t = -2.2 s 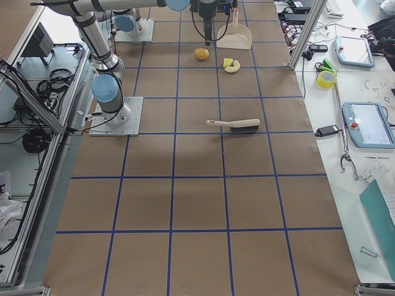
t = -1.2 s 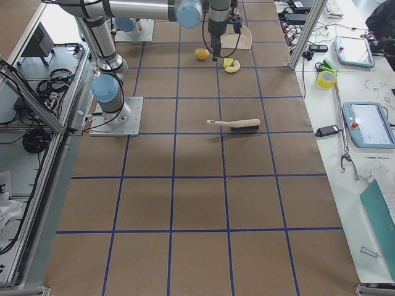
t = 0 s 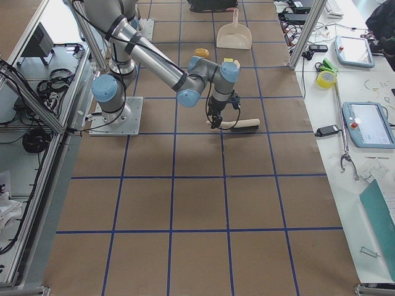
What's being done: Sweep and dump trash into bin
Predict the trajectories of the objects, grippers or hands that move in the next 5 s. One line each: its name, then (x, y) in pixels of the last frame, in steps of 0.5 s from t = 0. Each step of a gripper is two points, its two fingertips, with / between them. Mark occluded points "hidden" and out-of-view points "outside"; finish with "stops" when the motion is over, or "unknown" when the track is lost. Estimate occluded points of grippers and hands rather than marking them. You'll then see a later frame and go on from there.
beige hand brush with black bristles: (237, 125) (237, 125) (237, 125) (237, 122) (239, 111) (233, 95) (225, 79) (223, 65) (229, 55) (232, 48) (234, 44)
pale yellow curved peel: (233, 67) (233, 67) (233, 67) (233, 67) hidden hidden hidden (236, 62) (240, 53) (242, 45) (241, 41)
robot's left gripper: outside outside outside (217, 2)/(229, 3) (222, 9)/(235, 9) (228, 14)/(240, 14) (229, 20)/(242, 21) (231, 22)/(241, 22) (235, 20)/(239, 21) stops
robot's right gripper: (209, 116)/(212, 129) (211, 120)/(213, 132) (213, 122)/(214, 131) (214, 124)/(215, 128) (215, 111)/(216, 115) (210, 85)/(210, 88) (201, 68)/(200, 71) (202, 59)/(202, 62) (209, 50)/(209, 53) (211, 44)/(211, 47) (211, 40)/(211, 44)

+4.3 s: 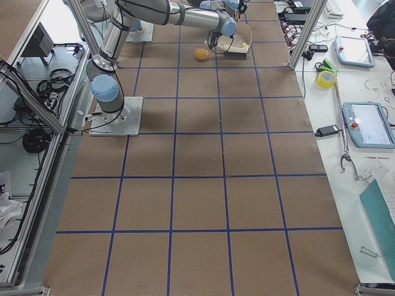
beige hand brush with black bristles: (231, 50) (233, 46) (234, 42) (235, 39) (225, 47) (209, 58) (199, 61) (191, 61) (187, 61) (192, 57) (194, 55)
beige dustpan: (235, 35) (235, 35) (235, 35) (235, 35) (231, 34) (227, 33) (221, 34) (215, 35) (211, 36) (214, 36) (216, 36)
yellow sponge piece: hidden hidden hidden hidden hidden (224, 38) (219, 39) (213, 40) (210, 42) (213, 42) (214, 43)
pale yellow curved peel: (243, 47) (241, 43) (240, 39) hidden hidden (229, 33) (224, 34) (218, 36) (215, 37) (217, 38) (218, 38)
robot's left gripper: (235, 19)/(239, 19) (234, 21)/(239, 21) (234, 22)/(239, 22) (235, 22)/(239, 23) (234, 21)/(239, 21) (228, 19)/(232, 19) (220, 18)/(224, 19) (211, 22)/(216, 22) stops
robot's right gripper: (211, 46)/(210, 49) (211, 43)/(210, 46) (213, 36)/(212, 40) (215, 33)/(214, 36) (213, 36)/(212, 39) (189, 49)/(188, 52) (170, 55)/(169, 57) (165, 52)/(164, 55) (168, 52)/(167, 54) (174, 48)/(173, 50) (176, 47)/(174, 49)

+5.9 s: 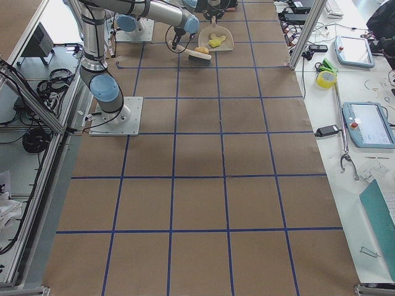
beige hand brush with black bristles: (194, 55) (197, 54) (202, 51) (208, 47) (210, 47) (210, 49) (211, 50) (213, 52) (214, 54) (210, 59) (207, 63)
orange potato-like lump: (201, 52) (205, 50) (209, 46) (213, 42) (215, 42) (215, 43) (215, 43) (214, 40) (213, 41) (212, 47) (212, 53)
robot's right gripper: (175, 47)/(174, 49) (177, 48)/(176, 51) (183, 45)/(182, 47) (188, 41)/(187, 44) (189, 45)/(189, 48) (189, 49)/(189, 52) (190, 50)/(190, 53) (192, 52)/(193, 55) (193, 54)/(193, 57) (187, 63)/(187, 65) (185, 61)/(184, 63)

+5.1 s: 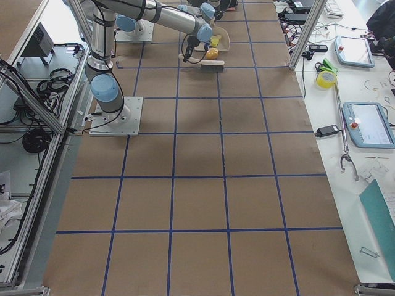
beige hand brush with black bristles: (206, 64) (209, 53) (212, 47) (214, 49) (216, 50) (227, 66) (233, 84) (237, 102) (240, 120) (240, 125) (239, 125)
orange potato-like lump: (212, 54) (212, 45) (213, 40) (213, 41) (214, 42) hidden hidden hidden hidden hidden hidden
yellow sponge piece: (214, 43) (216, 38) (217, 35) (217, 35) (217, 35) hidden hidden hidden hidden hidden hidden
robot's left gripper: (210, 24)/(215, 24) (210, 24)/(215, 24) (210, 24)/(215, 24) (210, 25)/(215, 25) (211, 25)/(215, 25) (214, 26)/(218, 25) (218, 15)/(222, 14) outside outside outside outside
robot's right gripper: (185, 60)/(184, 62) (188, 50)/(187, 53) (191, 39)/(190, 42) (191, 41)/(191, 44) (193, 48)/(193, 50) (202, 61)/(202, 63) (212, 85)/(213, 89) (218, 113)/(219, 117) (216, 123)/(217, 127) (215, 124)/(215, 128) (215, 120)/(216, 130)

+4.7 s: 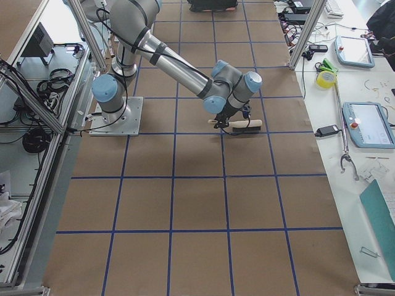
robot's left gripper: outside outside outside outside outside outside outside outside outside outside (231, 6)/(236, 6)
robot's right gripper: (214, 123)/(215, 128) (215, 119)/(216, 130) (220, 110)/(221, 124) (220, 88)/(222, 102) (213, 64)/(214, 77) (204, 44)/(205, 56) (193, 32)/(194, 45) (192, 31)/(192, 44) (212, 34)/(213, 47) (231, 36)/(232, 49) (224, 35)/(224, 48)

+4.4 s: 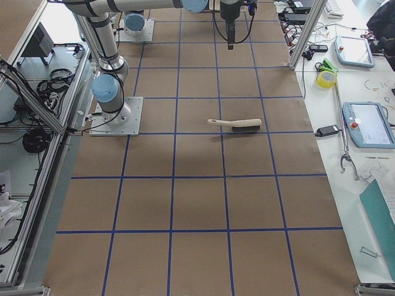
robot's left gripper: outside (231, 3)/(236, 3) (233, 15)/(237, 15) (234, 20)/(238, 20) (235, 22)/(239, 22) (235, 23)/(239, 23) (233, 21)/(238, 21) (232, 21)/(239, 21) (232, 14)/(242, 15) (233, 3)/(245, 6) outside/(236, 2)
robot's right gripper: (229, 36)/(230, 49) (226, 35)/(226, 47) (220, 36)/(220, 48) (217, 36)/(218, 48) (214, 36)/(214, 49) stops

